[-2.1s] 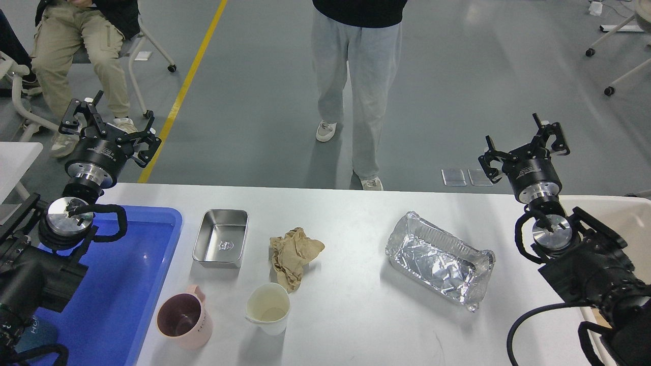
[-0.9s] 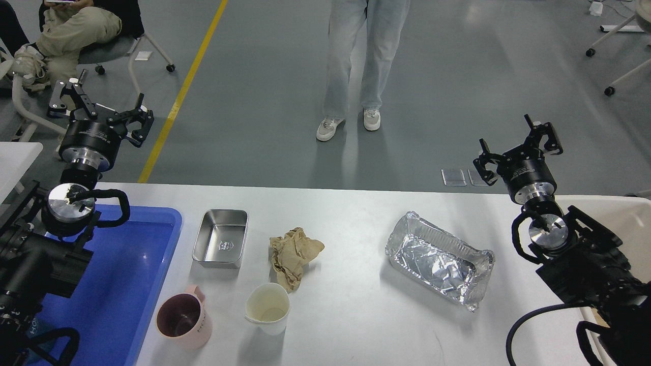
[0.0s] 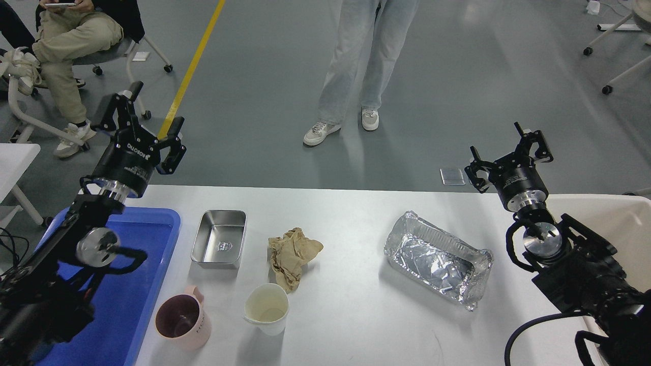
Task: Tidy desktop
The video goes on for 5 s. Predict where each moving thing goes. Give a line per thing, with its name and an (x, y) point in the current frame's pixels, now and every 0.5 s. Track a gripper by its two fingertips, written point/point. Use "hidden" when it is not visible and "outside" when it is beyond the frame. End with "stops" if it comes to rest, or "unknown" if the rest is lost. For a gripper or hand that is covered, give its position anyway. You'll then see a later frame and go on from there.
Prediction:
robot's left gripper: (139, 80)/(177, 111) (120, 144)/(126, 182) (90, 199)/(63, 222) (50, 294)/(4, 288) (76, 265)/(37, 262) (96, 258)/(65, 255) (61, 254)/(19, 256) (75, 251)/(36, 256) (112, 264)/(78, 271) (132, 274)/(99, 274) (175, 304)/(148, 299)
robot's right gripper: (513, 122)/(473, 143) (504, 130)/(466, 153) (479, 147)/(445, 171) (467, 153)/(434, 178) (462, 155)/(430, 181) (462, 156)/(430, 182) (458, 157)/(427, 183) (457, 156)/(426, 182) (457, 158)/(426, 184) (452, 161)/(421, 187) (452, 160)/(421, 186)

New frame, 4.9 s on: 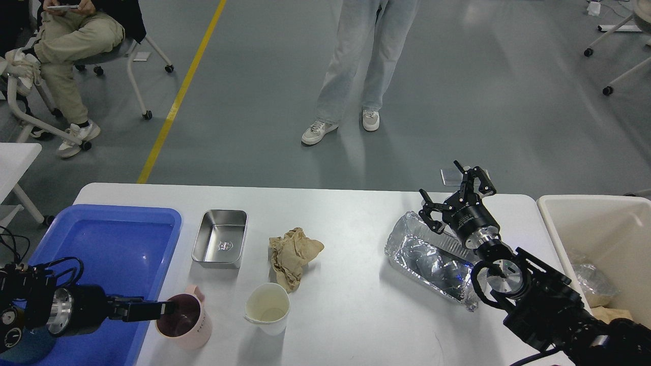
pink mug: (184, 318) (186, 319) (195, 325) (183, 331) (138, 326) (100, 313) (50, 323) (71, 318) (80, 318) (76, 323) (74, 324)
robot's left gripper: (172, 300)/(143, 296) (185, 305)/(168, 302) (183, 314)/(181, 314) (175, 317)/(174, 317) (122, 306)/(121, 306) (83, 292)/(81, 291) (28, 306)/(26, 305) (59, 301)/(53, 300) (73, 308)/(66, 306) (94, 249)/(70, 246) (57, 157)/(23, 159)

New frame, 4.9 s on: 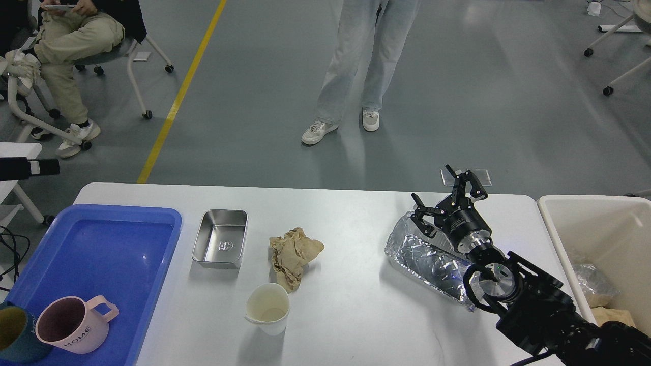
robot's left gripper: (63, 165)/(31, 166) (50, 138)/(15, 139) (91, 127)/(61, 130) (137, 129)/(110, 133) (200, 182)/(173, 185) (199, 207)/(171, 204) (218, 230)/(191, 227) (206, 231)/(182, 228) (207, 237)/(192, 235) (203, 242)/(194, 240) (201, 246)/(201, 246)

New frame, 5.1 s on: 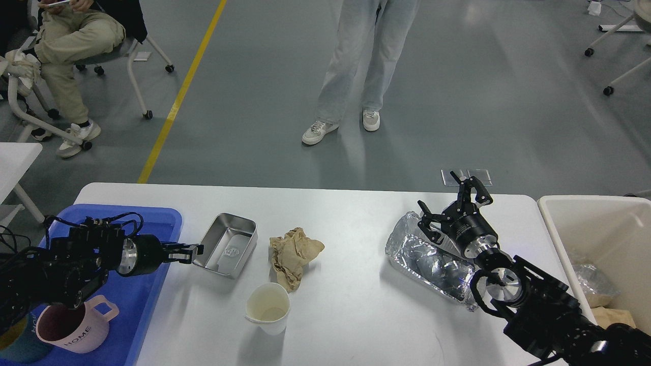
small steel tray: (226, 245) (233, 244) (185, 211) (121, 229) (112, 236) (123, 235) (129, 240) (134, 246) stops
robot's left gripper: (201, 246)/(201, 246) (211, 242)/(211, 242) (154, 211)/(154, 211) (67, 229)/(66, 229) (86, 241)/(85, 241) (94, 241)/(91, 241) (105, 245)/(103, 245) (113, 252)/(99, 252) (121, 251)/(92, 251) (122, 249)/(88, 249) (120, 250)/(86, 250)

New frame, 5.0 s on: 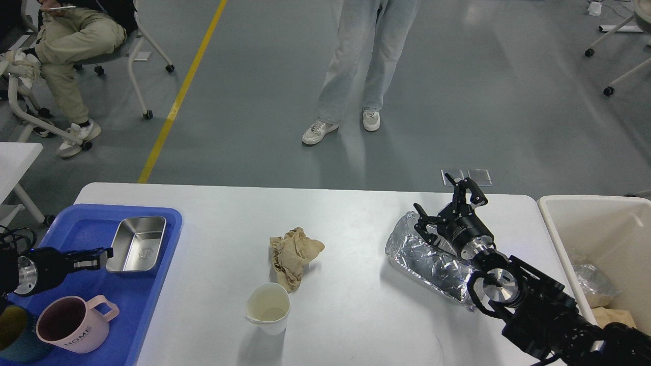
robot's left gripper: (120, 250)/(86, 250) (119, 245)/(85, 246) (120, 94)/(99, 111) (77, 9)/(95, 52) (94, 52)/(139, 84) (84, 110)/(130, 130) (91, 133)/(135, 148) (91, 131)/(135, 145) (89, 127)/(134, 141) (94, 130)/(139, 144) (100, 132)/(143, 147)
robot's right gripper: (443, 173)/(415, 200) (443, 173)/(415, 200) (442, 169)/(414, 197) (450, 164)/(423, 192) (452, 157)/(426, 186) (471, 141)/(444, 171) (497, 124)/(472, 156) (482, 155)/(490, 187) (520, 190)/(548, 212) (612, 242)/(643, 267) (606, 227)/(641, 250)

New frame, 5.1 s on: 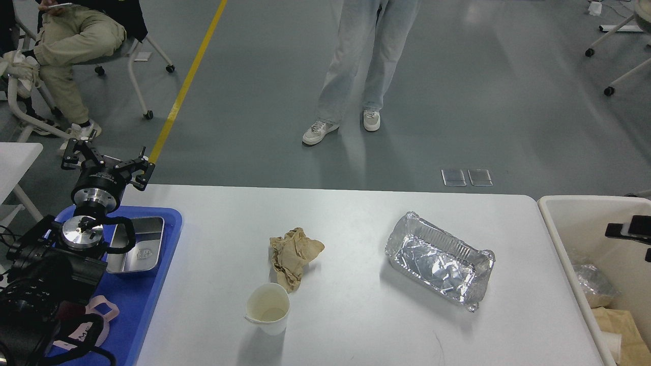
aluminium foil tray: (439, 260) (439, 260) (439, 260) (439, 260) (431, 260) (426, 280) (427, 247) (424, 207) (424, 196) stops
robot's left gripper: (100, 132)/(143, 147) (98, 132)/(142, 148) (93, 132)/(137, 148) (90, 133)/(134, 149) (87, 132)/(131, 148) (87, 132)/(131, 148) (88, 132)/(132, 148) (79, 126)/(124, 144) (75, 113)/(122, 131) (107, 92)/(153, 113) (172, 121)/(187, 160)
robot's right gripper: (597, 229)/(633, 250) (533, 256)/(572, 267) (471, 263)/(507, 273) (459, 269)/(493, 279) (451, 279)/(459, 281) (462, 288)/(462, 288) (464, 251)/(464, 251) (455, 213)/(455, 213) (455, 209)/(455, 209) (461, 214)/(461, 214) (456, 212)/(456, 212)

